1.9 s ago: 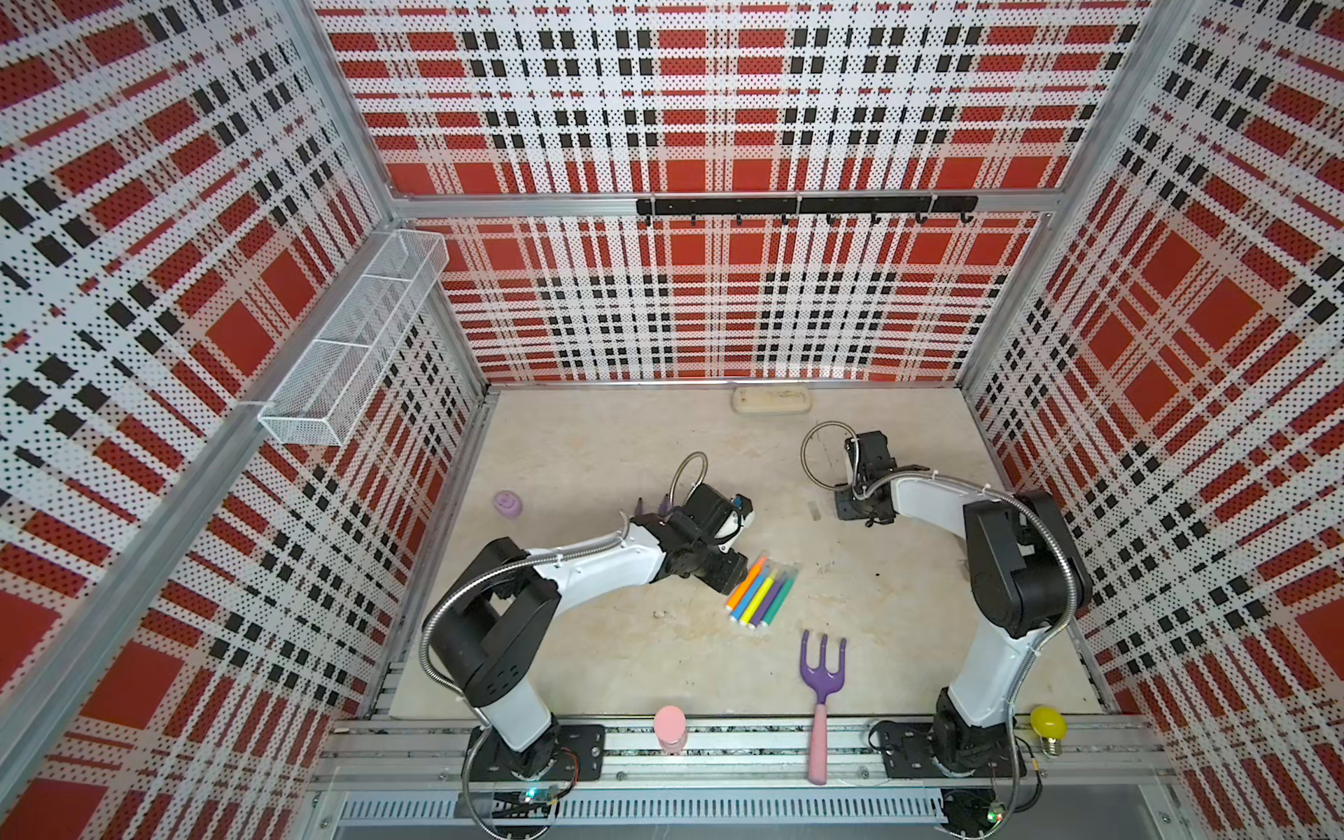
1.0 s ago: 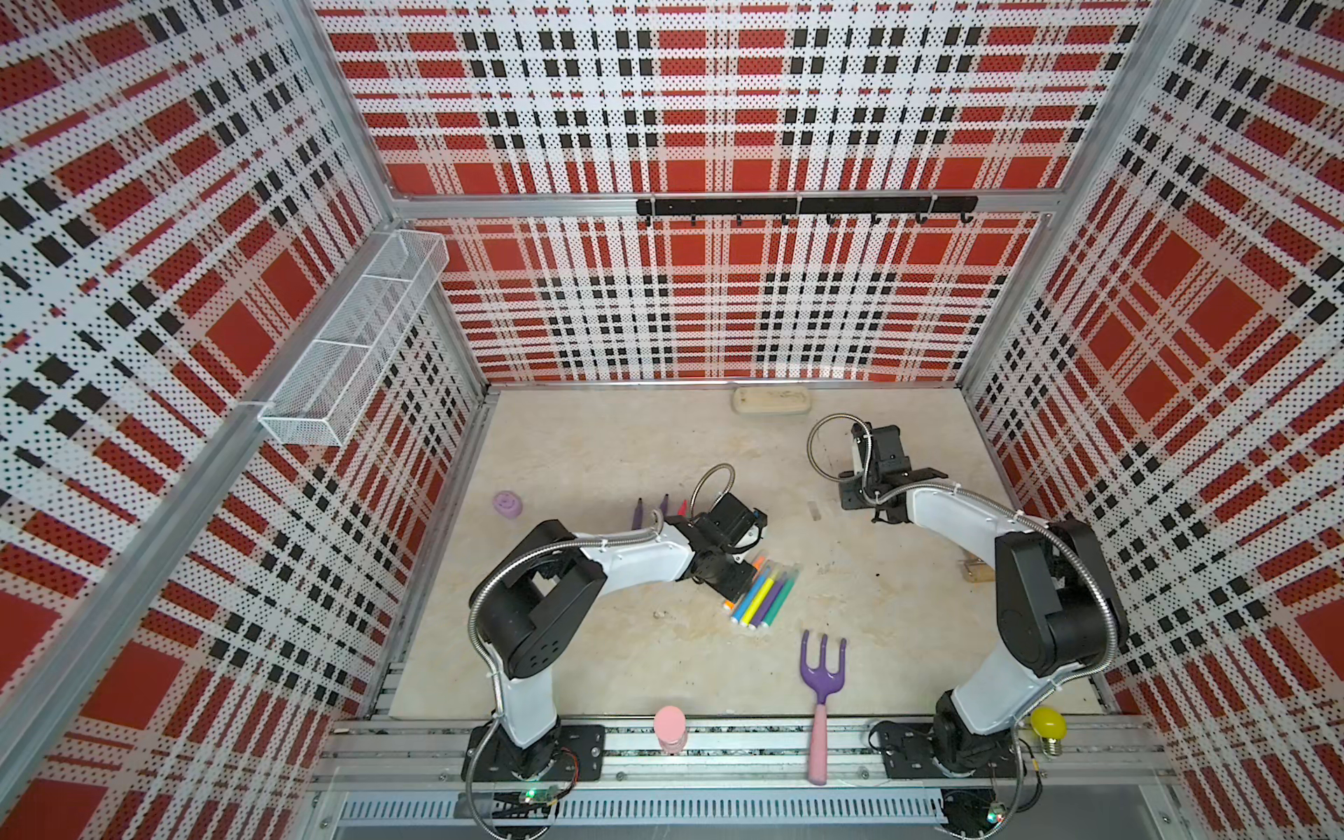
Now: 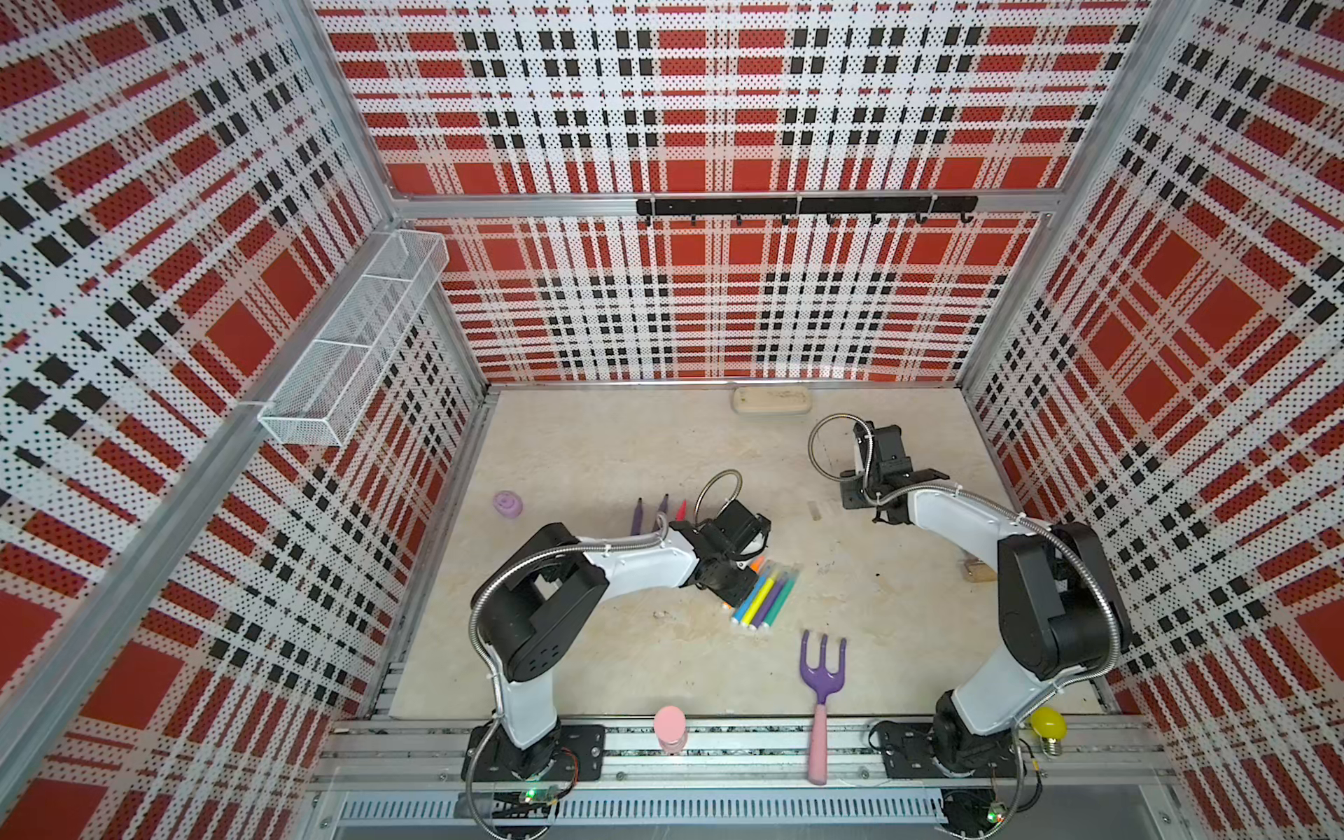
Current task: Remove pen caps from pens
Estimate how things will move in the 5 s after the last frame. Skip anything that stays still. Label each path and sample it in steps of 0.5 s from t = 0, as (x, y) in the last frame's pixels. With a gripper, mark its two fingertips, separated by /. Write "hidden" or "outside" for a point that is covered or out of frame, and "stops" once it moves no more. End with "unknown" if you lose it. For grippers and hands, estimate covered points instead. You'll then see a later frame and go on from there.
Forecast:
orange pen: (743, 582) (741, 579) (739, 576) (732, 561) (724, 545) (716, 529) (714, 529) (716, 528) (719, 525) (727, 502) (738, 458)
robot's left gripper: (733, 582)/(747, 592) (732, 587)/(746, 597) (731, 586)/(737, 590) (717, 551)/(723, 554) (717, 537)/(723, 540) (712, 539)/(718, 542) (710, 535)/(716, 538) (712, 535)/(718, 538) (717, 530)/(722, 533) (723, 527)/(728, 529) (738, 561)/(740, 563)
robot's right gripper: (848, 487)/(867, 485) (848, 487)/(867, 485) (847, 485)/(866, 483) (783, 480)/(801, 477) (736, 483)/(747, 477) (722, 486)/(730, 481) (716, 486)/(721, 482) (713, 485)/(715, 484) (711, 475)/(714, 474) (713, 470)/(718, 468) (740, 410)/(745, 408)

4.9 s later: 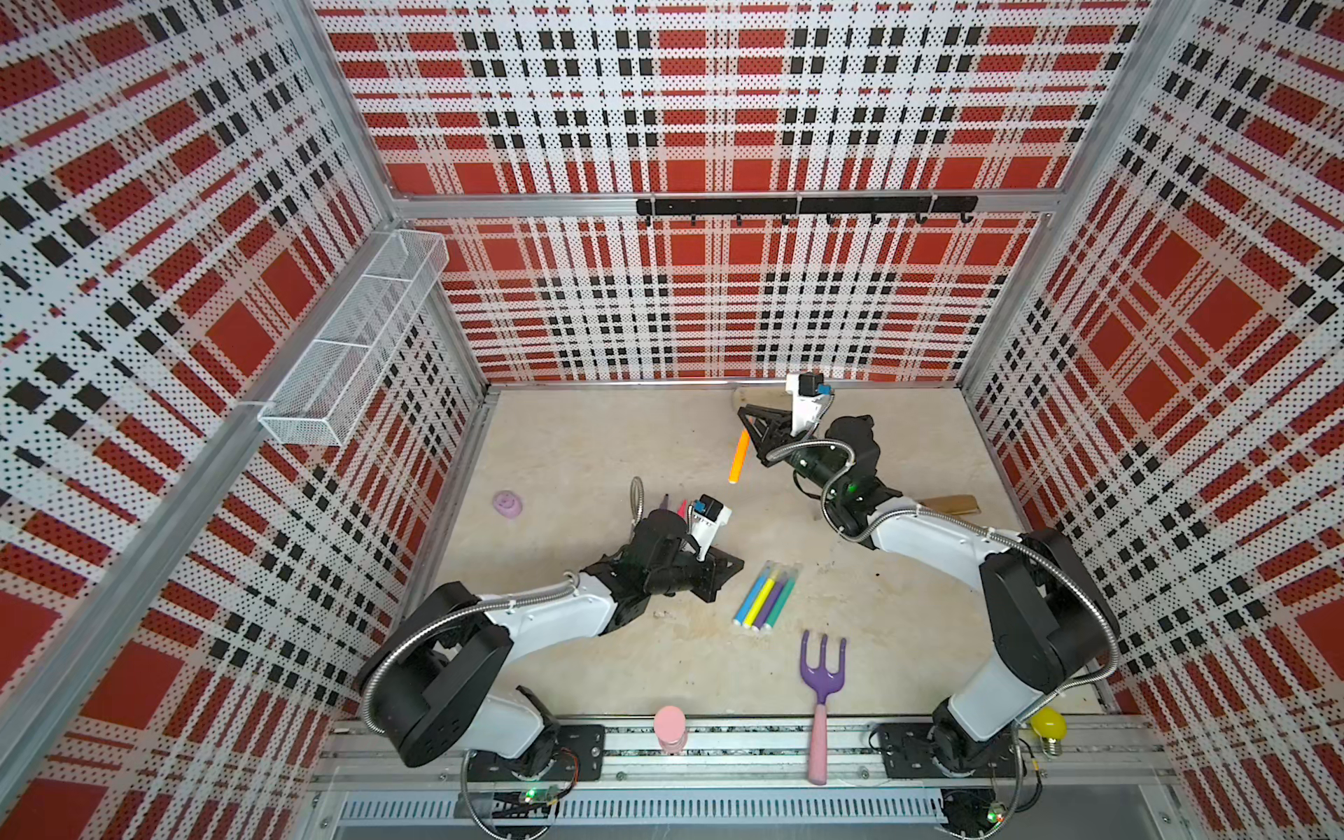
orange pen: (739, 456) (735, 467) (723, 483) (716, 489) (720, 488) (726, 485) (732, 483) (741, 486) (749, 516) (741, 532) (716, 510)
robot's left gripper: (741, 564)/(741, 564) (710, 518)/(726, 527) (707, 505)/(724, 513) (717, 505)/(725, 509) (722, 507)/(729, 510) (730, 505)/(737, 507) (735, 503)/(741, 506) (746, 505)/(753, 508) (755, 576)/(761, 579) (732, 546)/(738, 549) (704, 542)/(711, 543)
robot's right gripper: (738, 412)/(743, 410) (727, 430)/(732, 428) (715, 441)/(719, 438) (706, 449)/(709, 446) (710, 446)/(714, 444) (717, 438)/(722, 436) (723, 434)/(728, 432) (735, 434)/(741, 432) (758, 370)/(765, 368) (782, 357)/(790, 354) (837, 398)/(845, 396)

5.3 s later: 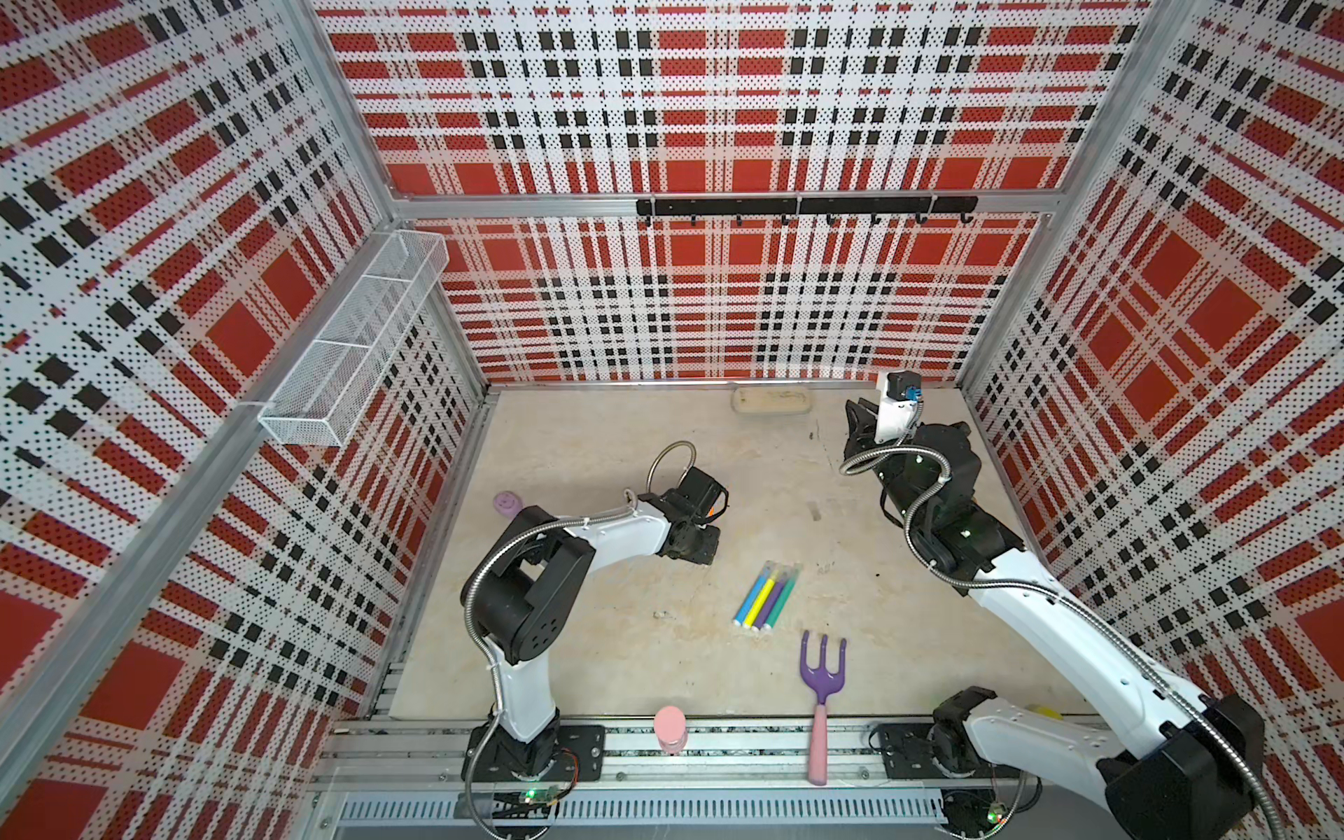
purple pen: (769, 601) (769, 601) (769, 601) (769, 601) (769, 601) (769, 601) (769, 601) (769, 601) (769, 601) (787, 609) (794, 611)
robot's left gripper: (694, 546)/(702, 548) (689, 542)/(697, 545) (684, 541)/(696, 544) (706, 494)/(727, 500) (701, 496)/(723, 503) (706, 506)/(728, 513) (713, 516)/(736, 526) (723, 529)/(746, 540) (736, 580)/(756, 595) (737, 593)/(756, 608) (737, 596)/(752, 607)
robot's right gripper: (850, 403)/(859, 401) (853, 408)/(863, 407) (854, 410)/(863, 409) (857, 458)/(865, 458) (841, 479)/(848, 479) (838, 482)/(845, 482) (836, 484)/(843, 484) (833, 484)/(844, 484) (829, 473)/(841, 472) stops

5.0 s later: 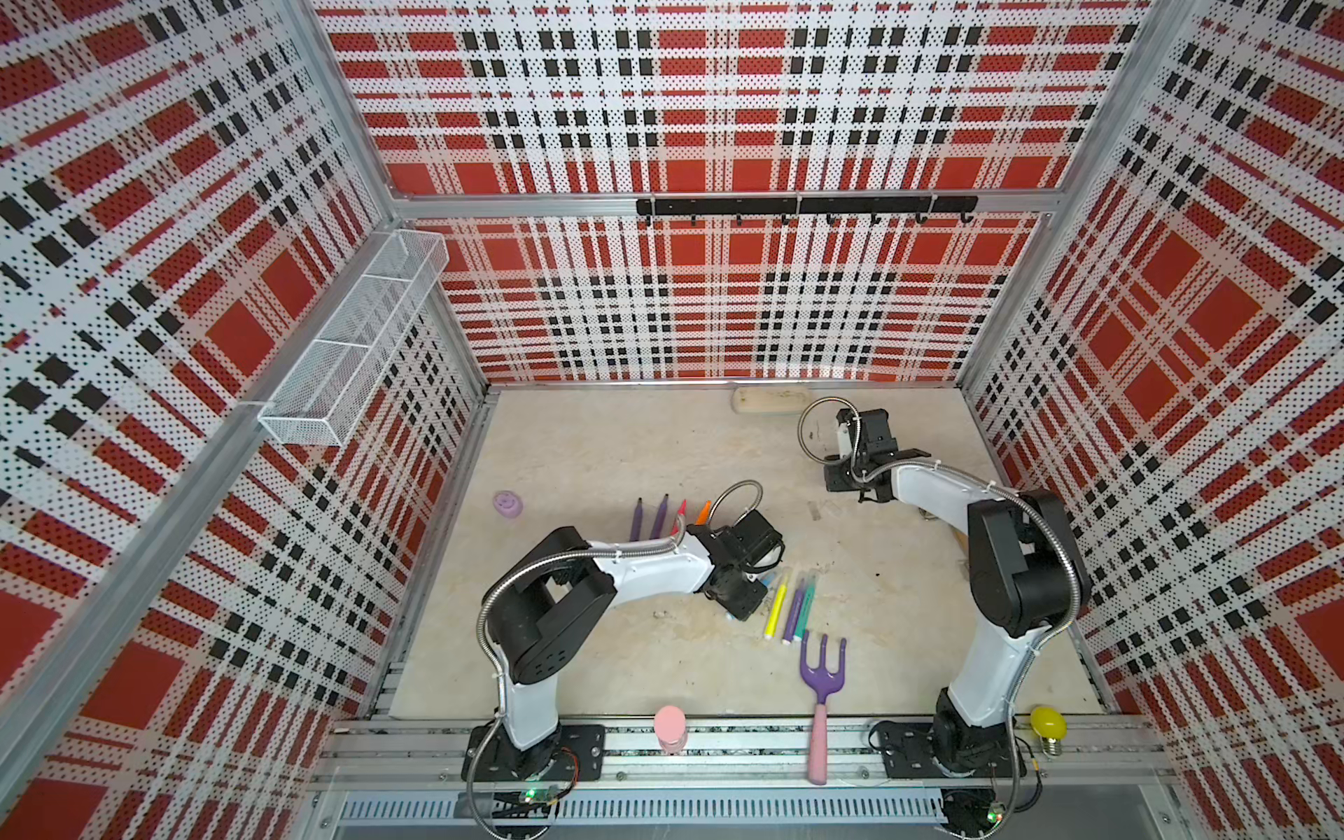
blue pen: (750, 594) (737, 569) (724, 524) (730, 512) (724, 512) (726, 520) (728, 523) (731, 532) (734, 543) (737, 552) hidden
robot's left gripper: (737, 596)/(752, 607) (733, 592)/(740, 596) (727, 528)/(733, 531) (726, 522)/(732, 525) (718, 521)/(723, 524) (724, 526)/(729, 529) (726, 530)/(731, 533) (728, 524)/(733, 527) (730, 518)/(735, 520) (720, 550)/(725, 552) (605, 511)/(612, 511)
robot's right gripper: (828, 474)/(841, 473) (831, 469)/(843, 468) (776, 469)/(786, 467) (737, 479)/(743, 476) (738, 474)/(742, 470) (728, 484)/(734, 479) (727, 478)/(729, 476) (723, 466)/(725, 465) (738, 437)/(741, 436) (774, 397)/(777, 397) (834, 429)/(842, 429)

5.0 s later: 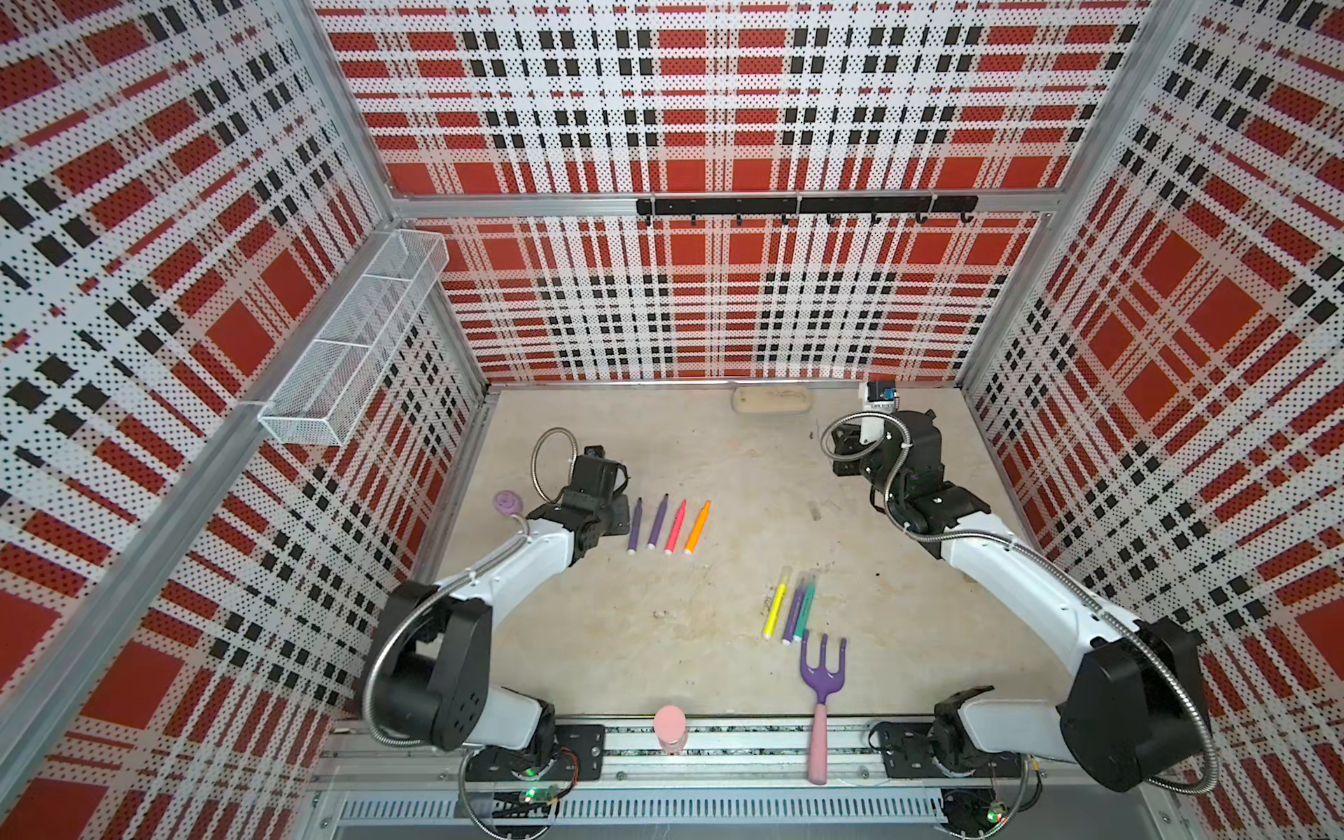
robot's left gripper: (605, 511)/(612, 511) (610, 520)/(616, 520) (615, 528)/(626, 528) (612, 510)/(633, 511) (610, 492)/(635, 493) (663, 510)/(688, 518) (749, 552)/(768, 568) (755, 577)/(774, 595) (758, 597)/(780, 614) (762, 615)/(783, 632) (757, 618)/(775, 631)
robot's right gripper: (834, 429)/(842, 429) (863, 466)/(870, 467) (863, 461)/(871, 462) (865, 463)/(872, 464) (859, 493)/(866, 494) (865, 498)/(872, 499) (860, 504)/(873, 504) (856, 498)/(872, 499) (854, 488)/(871, 490) stops

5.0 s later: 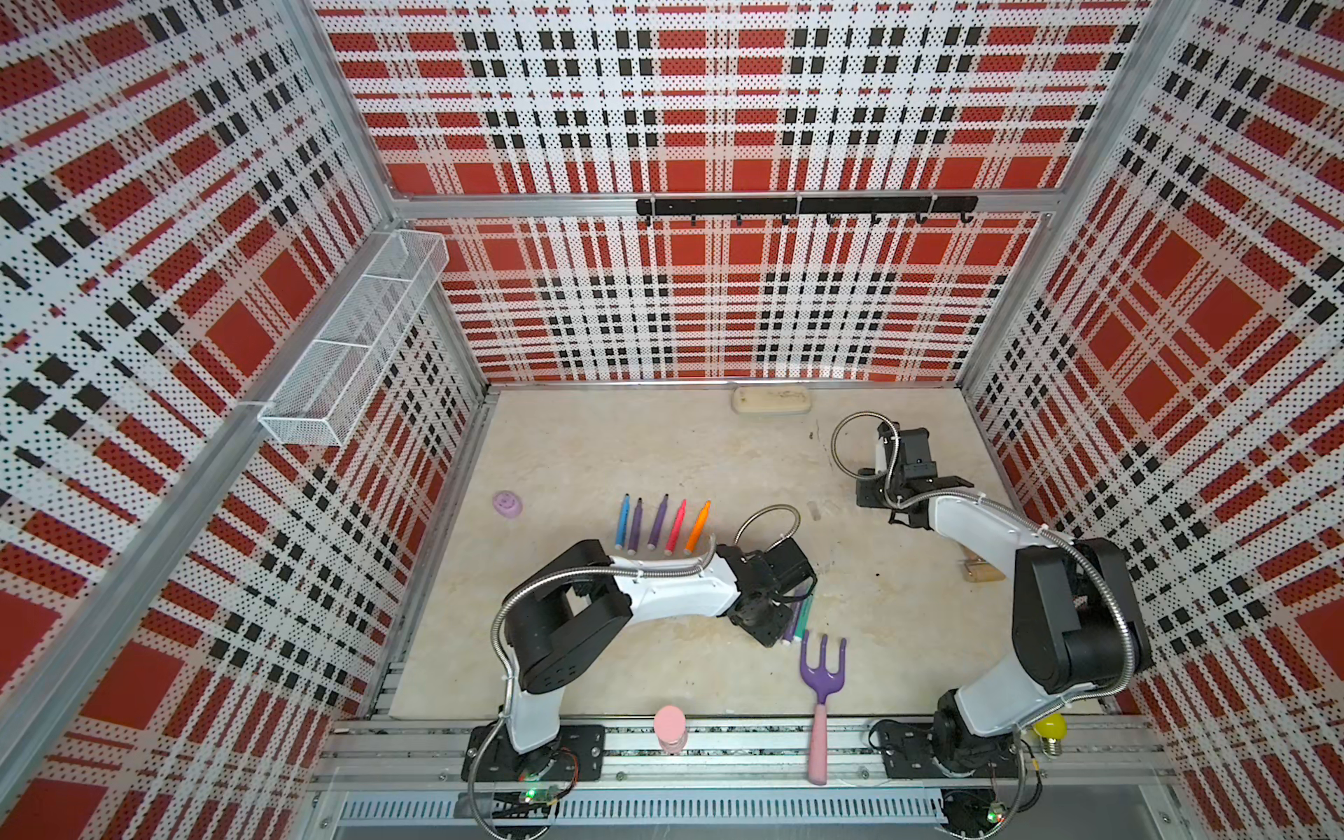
yellow pen: hidden hidden (735, 573) (746, 528) (746, 519) (744, 519) (743, 514) (743, 509) (748, 514) (758, 535) (760, 552)
robot's left gripper: (757, 618)/(775, 631) (762, 616)/(769, 622) (725, 589)/(731, 592) (737, 537)/(743, 539) (740, 529)/(745, 531) (738, 533)/(743, 535) (733, 533)/(738, 535) (738, 534)/(743, 536) (744, 518)/(749, 520) (758, 510)/(763, 512) (750, 569)/(754, 571)
robot's right gripper: (859, 485)/(877, 486) (862, 484)/(882, 485) (852, 475)/(871, 477) (764, 478)/(778, 473) (746, 480)/(754, 476) (747, 478)/(755, 474) (746, 477)/(748, 476) (746, 474)/(748, 473) (757, 453)/(760, 452) (771, 443)/(774, 443) (825, 382)/(829, 381)

